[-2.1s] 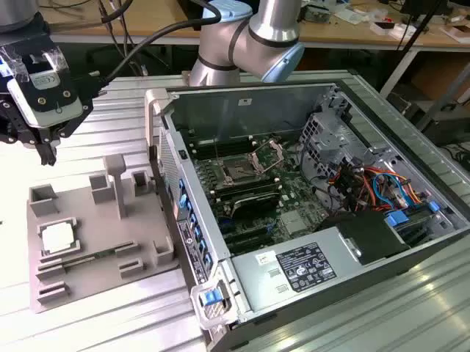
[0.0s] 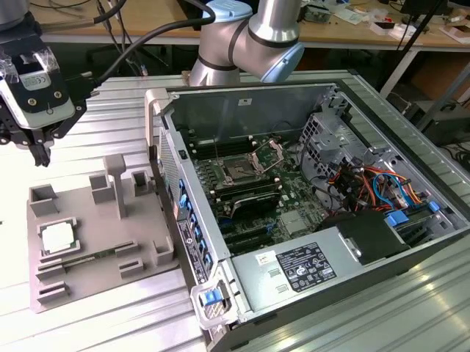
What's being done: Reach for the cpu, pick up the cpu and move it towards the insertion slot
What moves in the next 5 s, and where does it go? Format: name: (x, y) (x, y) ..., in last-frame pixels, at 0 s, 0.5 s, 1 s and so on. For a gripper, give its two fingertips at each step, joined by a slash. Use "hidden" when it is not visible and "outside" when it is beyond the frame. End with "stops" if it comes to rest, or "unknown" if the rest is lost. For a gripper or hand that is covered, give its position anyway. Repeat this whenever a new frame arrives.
gripper: (45, 157)/(44, 157) (43, 157)/(43, 157) (42, 158)/(42, 158) (41, 158)/(41, 158) (41, 158)/(40, 158) (40, 160)/(39, 160) (39, 160)/(39, 160) (39, 161)/(38, 161) stops

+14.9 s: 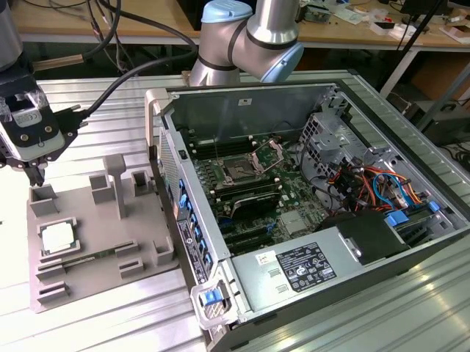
gripper: (39, 177)/(38, 177) (39, 177)/(38, 177) (40, 180)/(39, 180) (40, 181)/(40, 181) (40, 181)/(40, 181) (40, 181)/(40, 182) (41, 182)/(40, 182) (42, 185)/(42, 185) (43, 188)/(43, 188) (45, 192)/(45, 192) (46, 193)/(45, 193)

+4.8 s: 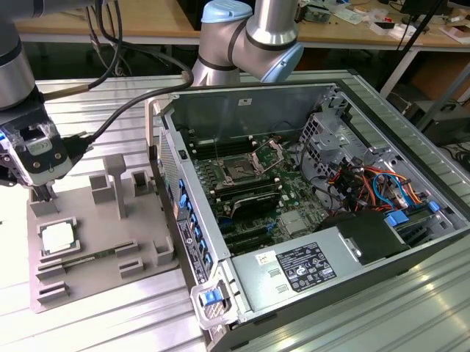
gripper: (46, 193)/(45, 193) (46, 193)/(45, 193) (46, 194)/(46, 194) (46, 194)/(46, 194) (47, 194)/(46, 195) (47, 195)/(46, 195) (47, 195)/(46, 196) (47, 197)/(47, 197) (48, 201)/(47, 201) (49, 204)/(48, 204) (49, 205)/(49, 205)

